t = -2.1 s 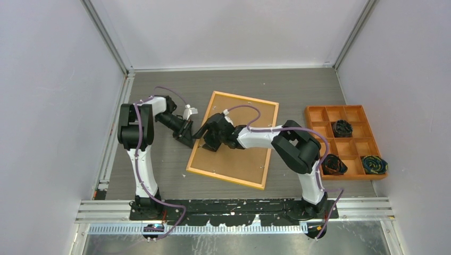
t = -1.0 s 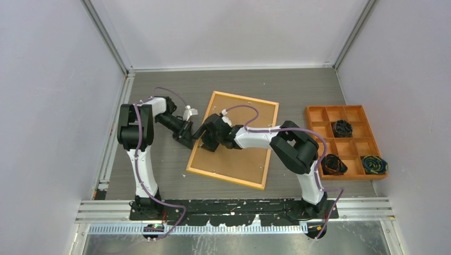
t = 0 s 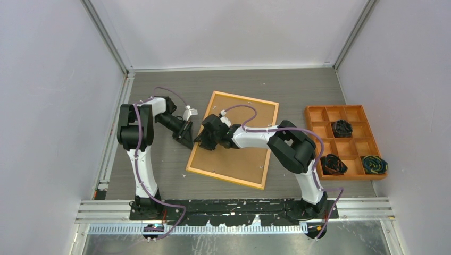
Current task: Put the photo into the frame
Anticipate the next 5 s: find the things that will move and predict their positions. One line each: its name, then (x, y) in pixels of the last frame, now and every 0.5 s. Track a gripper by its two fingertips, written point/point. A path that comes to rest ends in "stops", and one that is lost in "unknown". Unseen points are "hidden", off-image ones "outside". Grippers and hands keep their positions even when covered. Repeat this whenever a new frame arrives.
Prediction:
robot's left gripper: (193, 148)/(193, 148) (192, 148)/(193, 148) (191, 144)/(192, 145) (198, 125)/(201, 124) (203, 125)/(204, 125) stops
robot's right gripper: (196, 140)/(201, 144) (197, 141)/(200, 143) (204, 122)/(212, 130) (214, 105)/(223, 114) (212, 103)/(220, 111) (210, 100)/(217, 108) (209, 99)/(215, 106) (208, 99)/(214, 105) (211, 99)/(217, 106) (210, 100)/(217, 106) (207, 102)/(214, 108)

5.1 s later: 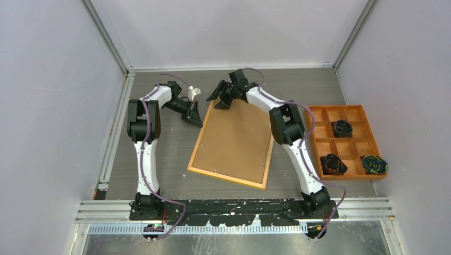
robot's left gripper: (203, 126)/(203, 126) (202, 126)/(203, 126) (202, 127)/(202, 127) (202, 127)/(202, 127) (201, 128)/(202, 128) (201, 128)/(202, 128) (201, 128)/(202, 128) (192, 126)/(198, 127) (177, 145)/(184, 150) (170, 154)/(178, 161) (168, 154)/(176, 170)
robot's right gripper: (206, 102)/(213, 108) (204, 102)/(210, 108) (215, 96)/(223, 103) (237, 96)/(245, 103) (240, 99)/(248, 105) (244, 99)/(251, 103) (244, 97)/(251, 101) (217, 131)/(231, 128) (224, 181)/(232, 172) (226, 179)/(230, 173) (218, 177)/(221, 173)

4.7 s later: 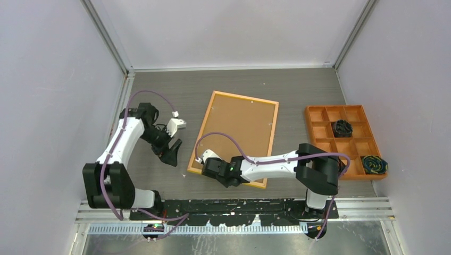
yellow picture frame with photo: (235, 137) (228, 135) (224, 135) (221, 133) (219, 131) (215, 127) (212, 124) (206, 117) (192, 94) (242, 78) (237, 95)
robot's left gripper: (169, 154)/(177, 164) (170, 149)/(175, 170) (183, 146)/(179, 165) (189, 138)/(187, 147) (188, 135)/(187, 138) (184, 130)/(184, 134) (183, 130)/(183, 134) (180, 114)/(183, 135) (142, 69)/(168, 87) (152, 77)/(175, 92) (151, 99)/(171, 110)
robot's right gripper: (226, 178)/(229, 174) (209, 170)/(213, 167) (200, 160)/(202, 158) (195, 155)/(198, 153) (210, 147)/(220, 138) (238, 170)/(248, 147) (227, 163)/(231, 147) (224, 149)/(226, 144) (212, 111)/(217, 106) (264, 71)/(269, 72) (270, 106)/(274, 108)

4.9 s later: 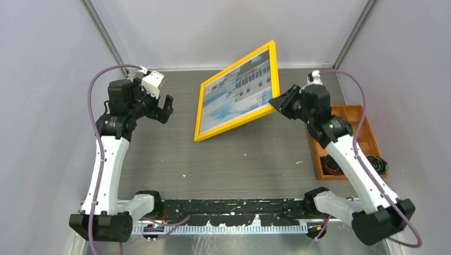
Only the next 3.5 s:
yellow picture frame with photo: (238, 93) (226, 109) (219, 119) (214, 125) stops
robot's left gripper: (152, 97)/(172, 109) (147, 118)/(166, 124) (151, 123)/(168, 129) (152, 125)/(170, 130) (153, 125)/(170, 128) (157, 133)/(174, 132) (163, 125)/(180, 127) (159, 122)/(177, 123)
robot's right gripper: (270, 102)/(274, 104) (267, 134)/(269, 137) (255, 141)/(258, 145) (252, 147)/(262, 154) (274, 127)/(292, 135) (309, 124)/(328, 134) (303, 122)/(322, 130) (302, 118)/(321, 125)

